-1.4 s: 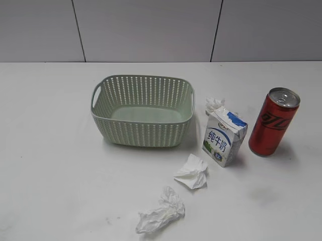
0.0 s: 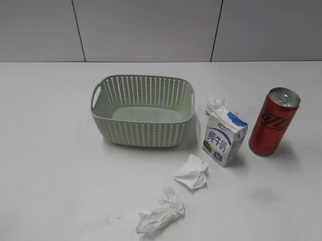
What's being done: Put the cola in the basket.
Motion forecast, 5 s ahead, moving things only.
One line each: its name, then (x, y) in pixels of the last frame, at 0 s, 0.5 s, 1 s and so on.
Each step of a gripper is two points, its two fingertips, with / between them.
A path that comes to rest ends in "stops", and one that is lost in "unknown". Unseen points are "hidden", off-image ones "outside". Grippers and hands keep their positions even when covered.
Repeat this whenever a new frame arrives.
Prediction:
red cola can: (274, 122) (274, 122) (274, 122) (274, 122) (273, 122) (273, 123) (269, 92) (262, 36) (220, 58) (177, 83) (157, 95)
black robot gripper: outside outside outside (266, 101)/(304, 97) (263, 108)/(301, 103) (261, 114)/(298, 110) (256, 86)/(293, 79) (249, 29)/(286, 19) (207, 56)/(240, 43) (164, 86)/(193, 71) (147, 86)/(175, 71)

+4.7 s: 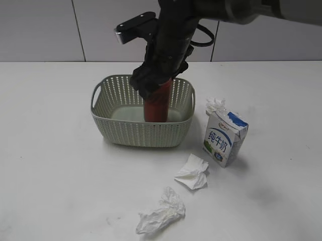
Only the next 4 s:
red cola can: (158, 94) (156, 95) (153, 95) stops
black robot gripper: (145, 99)/(172, 83) (149, 76)/(178, 62) (153, 54)/(184, 42) (171, 32)/(203, 23) outside (306, 30)/(321, 26) outside outside outside

